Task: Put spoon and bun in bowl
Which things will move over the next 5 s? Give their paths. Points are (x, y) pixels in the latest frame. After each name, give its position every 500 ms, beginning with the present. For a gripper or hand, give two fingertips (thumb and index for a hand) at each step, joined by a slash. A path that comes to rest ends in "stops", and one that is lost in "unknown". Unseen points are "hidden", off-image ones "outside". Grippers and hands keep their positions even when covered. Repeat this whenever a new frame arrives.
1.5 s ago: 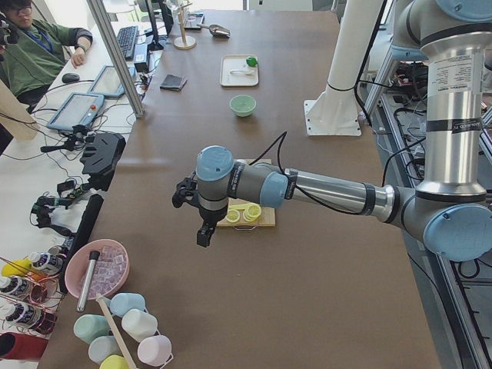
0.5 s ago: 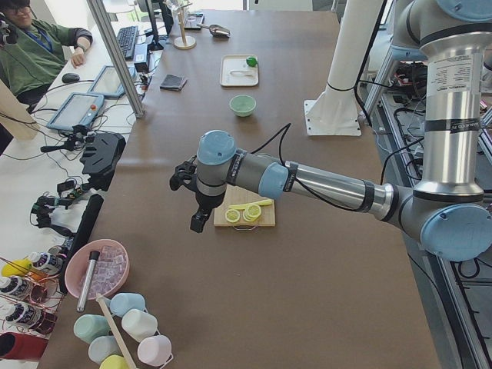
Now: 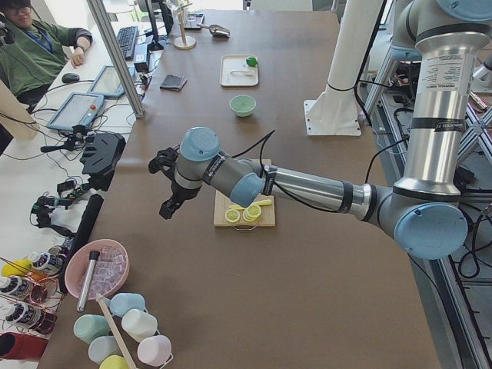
white spoon: (242, 72) (242, 72) (242, 72) (242, 72) (242, 72) (243, 71) (243, 74) (242, 85) (241, 96) (240, 101) (239, 102)
robot's left gripper: (168, 216)/(188, 197) (165, 210)/(186, 193) (167, 209)/(188, 192) (168, 210)/(189, 193) (168, 209)/(189, 192) (168, 209)/(188, 192) (168, 209)/(188, 192) (168, 209)/(188, 192) (169, 209)/(189, 192) (169, 208)/(189, 192) (175, 204)/(193, 187)
robot's right gripper: (248, 9)/(246, 4) (236, 32)/(237, 26) (230, 62)/(232, 55) (233, 72)/(234, 65) (237, 75)/(238, 70) (237, 74)/(238, 73) (236, 74)/(236, 73) (232, 82)/(234, 81) (232, 95)/(234, 94) (231, 99)/(235, 97) (228, 85)/(238, 78)

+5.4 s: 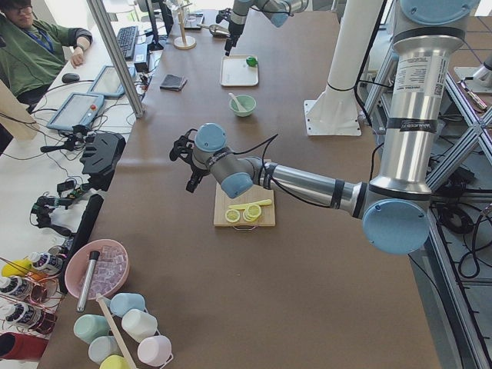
white bun: hidden hidden (241, 166) (241, 162) (239, 156) (240, 140) (241, 120) (243, 100) (247, 104) stops
human hand on the right: (71, 60)/(75, 67) (67, 59)/(72, 66) (44, 27)/(40, 26) (35, 10)/(27, 6) (39, 8)/(31, 4) stops
robot's left gripper: (192, 188)/(204, 169) (207, 174)/(218, 157) (228, 168)/(237, 154) (235, 173)/(243, 161) (236, 166)/(242, 159) (236, 139)/(238, 136) (244, 110)/(245, 108) (243, 101)/(246, 95) (241, 103)/(247, 90) (241, 103)/(247, 89) (235, 105)/(241, 91)
robot's right gripper: (227, 57)/(233, 49) (231, 29)/(231, 21) (242, 11)/(240, 5) (245, 8)/(243, 2) (246, 8)/(243, 2) (246, 8)/(243, 2) (248, 8)/(245, 2) (249, 7)/(247, 1) (249, 8)/(248, 2) (249, 8)/(248, 2) (254, 7)/(253, 1)

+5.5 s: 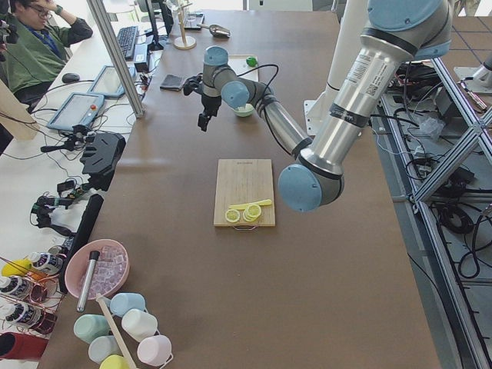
robot's left gripper: (205, 131)/(215, 118) (190, 201)/(202, 182) (201, 249)/(212, 224) (214, 267)/(227, 241) (215, 268)/(228, 243) stops

